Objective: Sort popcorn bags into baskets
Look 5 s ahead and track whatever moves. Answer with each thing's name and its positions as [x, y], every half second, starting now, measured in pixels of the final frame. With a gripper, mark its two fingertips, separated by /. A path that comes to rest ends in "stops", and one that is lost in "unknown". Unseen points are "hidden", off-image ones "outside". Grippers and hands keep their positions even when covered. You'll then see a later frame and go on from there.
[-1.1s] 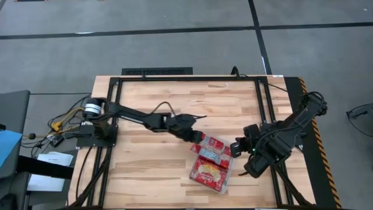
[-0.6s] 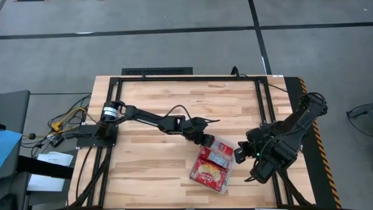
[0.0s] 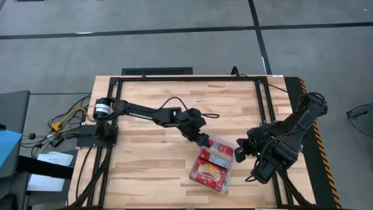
robot's left gripper: [204, 143]/[211, 147] [189, 144]/[186, 156] [119, 138]/[97, 154] [124, 133]/[106, 144] [131, 127]/[117, 137] [134, 129]/[121, 139] [139, 130]/[128, 141] [144, 133]/[135, 141] [146, 136]/[140, 142] stops
robot's right gripper: [236, 140]/[239, 139] [228, 139]/[229, 137] [230, 122]/[231, 119] [204, 121]/[204, 118] [226, 118]/[225, 116] [232, 117]/[231, 115] stops

